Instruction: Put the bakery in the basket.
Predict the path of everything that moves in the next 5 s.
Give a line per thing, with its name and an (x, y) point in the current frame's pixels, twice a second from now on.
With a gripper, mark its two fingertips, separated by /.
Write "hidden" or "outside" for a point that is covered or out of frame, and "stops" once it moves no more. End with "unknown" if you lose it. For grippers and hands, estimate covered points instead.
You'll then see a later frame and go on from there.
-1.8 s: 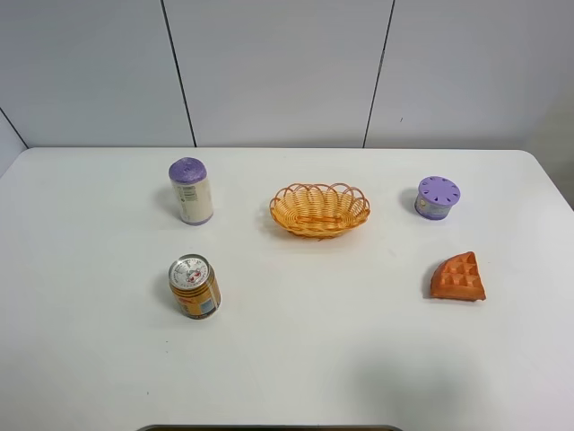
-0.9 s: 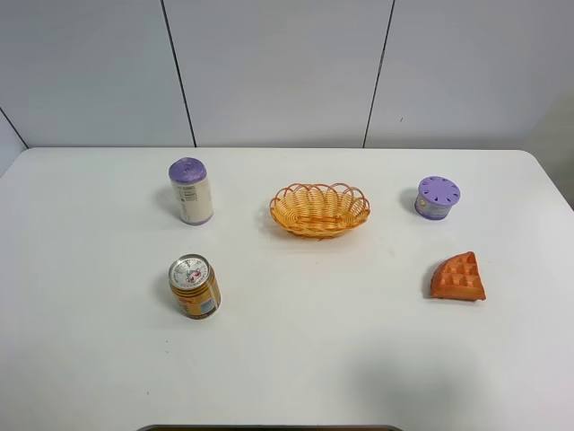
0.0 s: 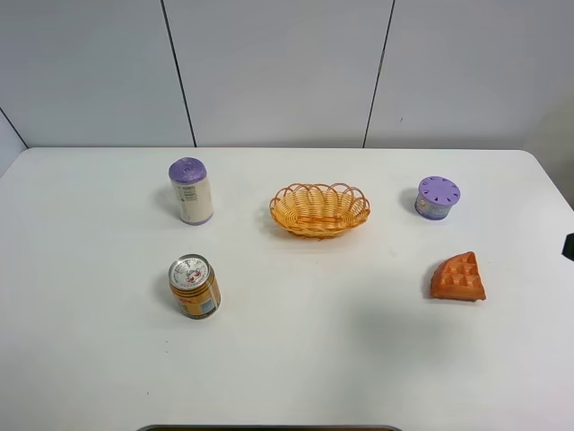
orange-brown waffle wedge: (458, 278) (458, 278) (458, 278) (458, 278) (458, 278) (458, 278) (458, 278) (460, 279) (464, 279) (464, 278) (471, 267)
black robot gripper: (564, 253)/(572, 260) (512, 243)/(571, 248) (479, 240)/(537, 244) (453, 248)/(509, 252) (439, 263)/(495, 268) (431, 274)/(486, 279) (429, 274)/(484, 279) (431, 273)/(482, 278) (439, 275)/(478, 277) (440, 274)/(479, 277) (446, 262)/(485, 265)

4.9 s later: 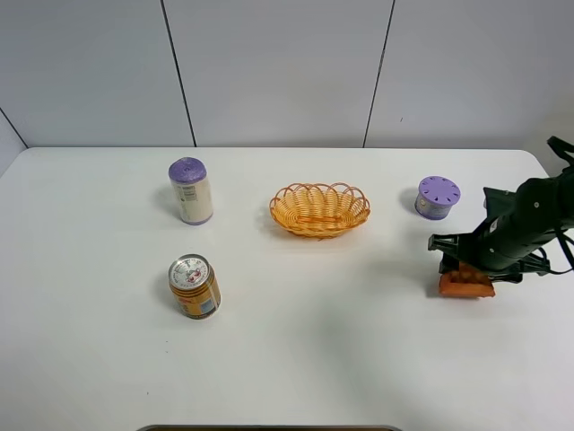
orange-brown waffle wedge: (466, 276) (485, 238) (470, 206) (421, 176) (373, 146) (340, 155) (328, 178) (325, 190) (323, 199) stops
black robot gripper: (441, 271)/(481, 274) (459, 232)/(501, 236) (444, 199)/(486, 203) (401, 172)/(438, 172) (357, 145)/(390, 141) (325, 157)/(355, 152) (312, 181)/(342, 175) (309, 193)/(338, 187) (308, 202)/(337, 196) (300, 202)/(344, 195) (298, 199)/(345, 191)

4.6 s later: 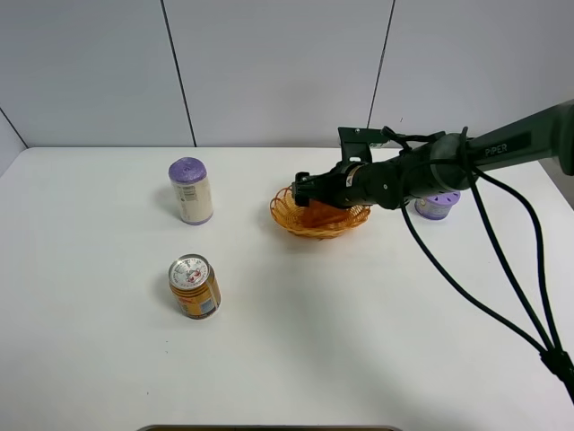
black robot gripper: (299, 202)/(345, 195) (298, 198)/(345, 190) (301, 181)/(350, 174) (322, 129)/(376, 121) (402, 64)/(464, 52) outside outside outside outside outside outside

